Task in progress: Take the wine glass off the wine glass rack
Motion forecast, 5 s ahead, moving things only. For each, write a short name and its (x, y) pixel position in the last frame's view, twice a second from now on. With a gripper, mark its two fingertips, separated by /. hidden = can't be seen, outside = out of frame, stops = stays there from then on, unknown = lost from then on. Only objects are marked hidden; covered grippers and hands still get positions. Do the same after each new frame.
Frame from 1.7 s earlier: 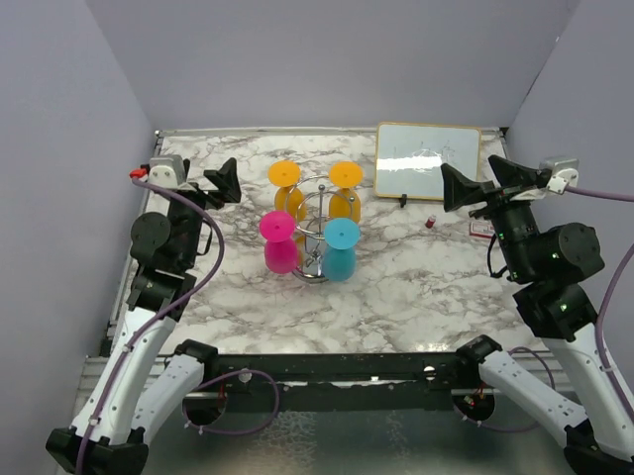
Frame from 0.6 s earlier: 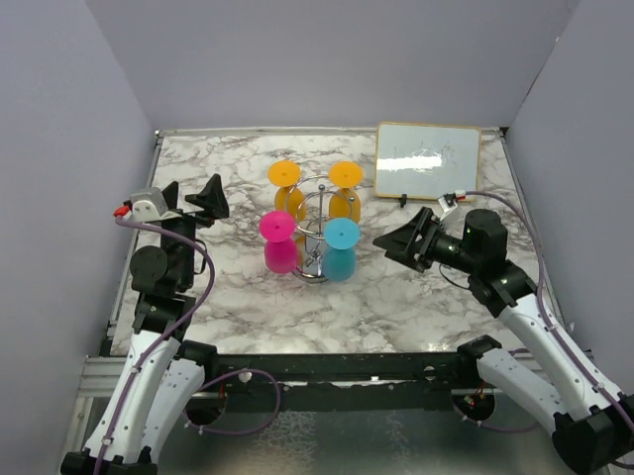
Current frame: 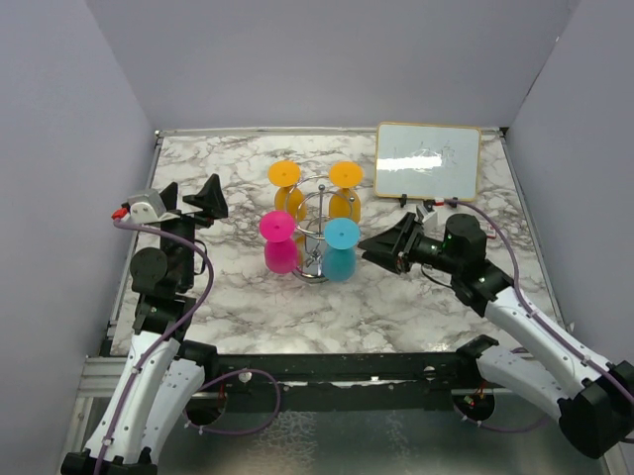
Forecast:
blue plastic wine glass: (340, 249) (340, 249) (340, 249) (340, 249) (341, 249) (343, 250) (347, 251) (360, 254) (406, 241) (469, 199) (490, 173)
robot's left gripper: (177, 181)/(215, 174) (177, 181)/(215, 174) (177, 181)/(216, 174) (177, 181)/(216, 174) (177, 181)/(216, 174) (177, 181)/(216, 174) (176, 182)/(215, 174) (176, 182)/(215, 174) (181, 180)/(220, 173) (206, 134)/(246, 135) (263, 104)/(291, 111)
robot's right gripper: (360, 245)/(363, 253) (358, 236)/(360, 244) (355, 235)/(356, 241) (353, 235)/(353, 238) (354, 236)/(354, 238) (356, 237)/(356, 238) (361, 239)/(362, 240) (371, 244)/(372, 245) (402, 249)/(403, 249) (467, 215)/(469, 215) (463, 221)/(465, 220)

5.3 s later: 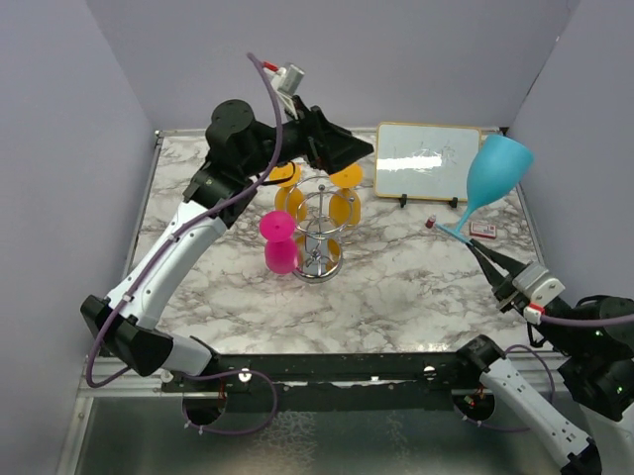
blue plastic wine glass: (492, 180) (472, 199) (453, 212) (449, 217) (440, 216) (424, 219) (417, 219) (406, 173) (322, 96) (252, 105) (222, 132)
robot's left gripper: (350, 131)/(370, 143) (396, 171)/(414, 193) (416, 187)/(435, 207) (417, 168)/(441, 183) (409, 177)/(432, 188) (405, 196)/(419, 204) (404, 202)/(404, 202) (386, 156)/(386, 157) (287, 69)/(288, 69) (224, 94)/(224, 94) (204, 130)/(204, 130)
robot's right gripper: (468, 240)/(469, 238) (460, 255)/(461, 253) (455, 263)/(455, 262) (455, 267)/(455, 266) (452, 265)/(452, 263) (447, 261)/(447, 260) (446, 260)/(446, 258) (442, 255)/(456, 227) (405, 244)/(439, 204) (385, 246)/(417, 219) (391, 249)/(422, 226)

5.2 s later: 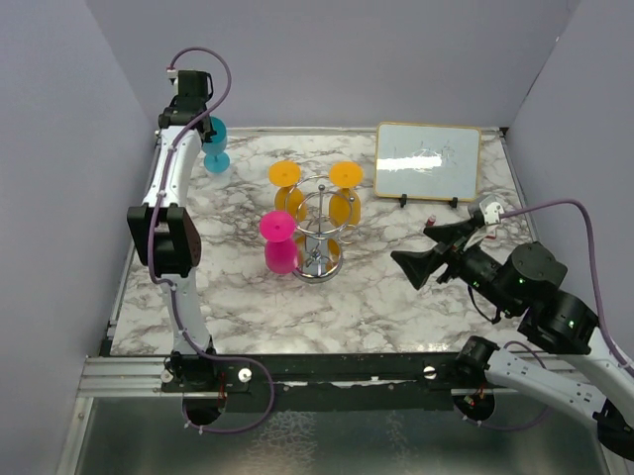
robot's left gripper: (196, 137)/(196, 137) (192, 132)/(193, 132) (191, 139)/(191, 139) (188, 141)/(194, 139) (164, 135)/(193, 124) (175, 141)/(208, 127) (219, 132)/(252, 129) (232, 140)/(268, 143) (212, 141)/(252, 147) (213, 143)/(256, 149) (218, 149)/(262, 155)
robot's right gripper: (393, 250)/(423, 228) (391, 252)/(422, 231) (388, 253)/(419, 233) (390, 252)/(421, 233) (379, 251)/(411, 232) (365, 245)/(399, 232) (353, 251)/(385, 242) (355, 231)/(391, 221) (357, 203)/(395, 195) (384, 177)/(415, 180) (379, 172)/(401, 184)

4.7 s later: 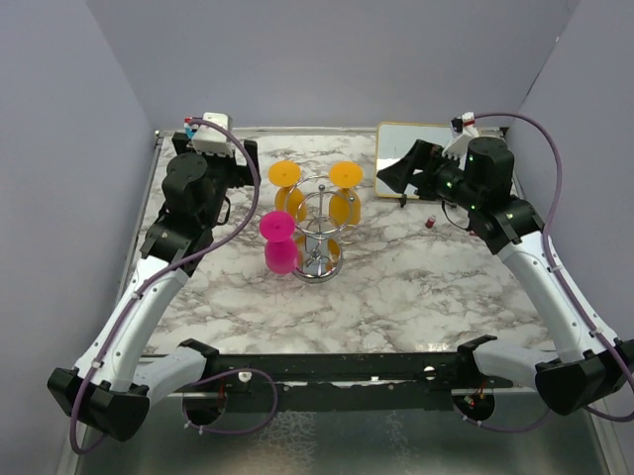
robot's left gripper: (210, 144)/(254, 150) (218, 149)/(262, 155) (221, 148)/(265, 155) (223, 148)/(267, 156) (227, 149)/(271, 157) stops
robot's right gripper: (380, 173)/(408, 178) (378, 171)/(395, 186) (359, 185)/(367, 201) (358, 181)/(365, 194) (362, 167)/(370, 175) (357, 155)/(364, 160) (353, 164)/(358, 168) (354, 167)/(357, 170) stops

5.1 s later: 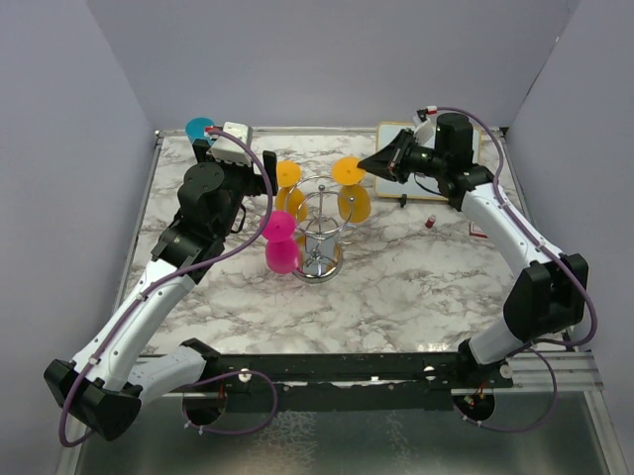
orange plastic wine glass: (352, 190) (371, 179) (406, 156) (407, 170) (401, 193) (394, 217) (387, 223) (381, 227) (376, 231) (373, 191) (294, 125)
robot's left gripper: (232, 150)/(275, 158) (232, 150)/(275, 158) (233, 151)/(276, 159) (234, 151)/(277, 159) (259, 136)/(299, 148) (333, 163)/(352, 170) (358, 184)/(376, 193) (356, 194)/(369, 200) (367, 210)/(368, 211) (358, 171)/(358, 171) (259, 74)/(260, 74)
robot's right gripper: (360, 165)/(360, 166) (382, 155)/(383, 156) (413, 141)/(414, 142) (407, 213)/(408, 211) (395, 266)/(395, 265) (398, 270)/(398, 269) (395, 275)/(395, 275) (393, 276)/(393, 275) (393, 275)/(393, 274) (392, 280)/(397, 259) (382, 230)/(416, 193)

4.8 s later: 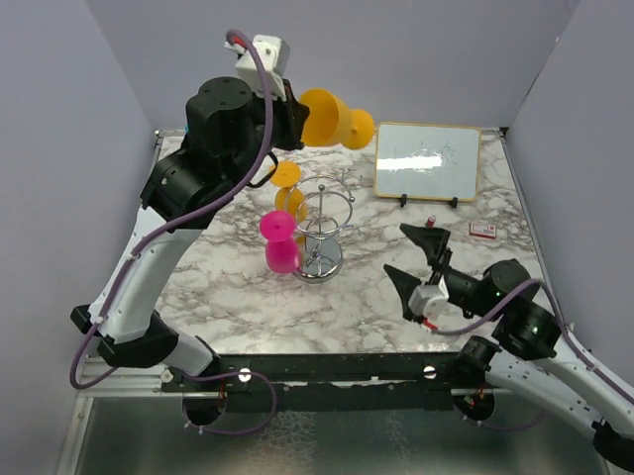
orange plastic wine glass: (333, 120) (247, 131) (189, 155) (176, 159) (173, 150) (170, 153) (168, 154) (167, 154) hidden (165, 154) (165, 154)
robot's left gripper: (306, 109)/(306, 109) (213, 90)/(213, 90) (165, 169)/(165, 169) (158, 154)/(158, 154) (152, 144)/(152, 144) (151, 150)/(153, 149) (141, 151)/(157, 143) (124, 149)/(153, 130) (208, 184)/(238, 176) (241, 222)/(261, 216) (258, 243)/(274, 234)
robot's right gripper: (384, 265)/(399, 226) (388, 202)/(431, 188) (415, 177)/(459, 177) (402, 184)/(441, 182) (399, 185)/(438, 182) (398, 185)/(436, 182) (395, 187)/(432, 184) (390, 191)/(426, 191) (388, 215)/(419, 216) (379, 219)/(410, 221) (383, 217)/(412, 217)

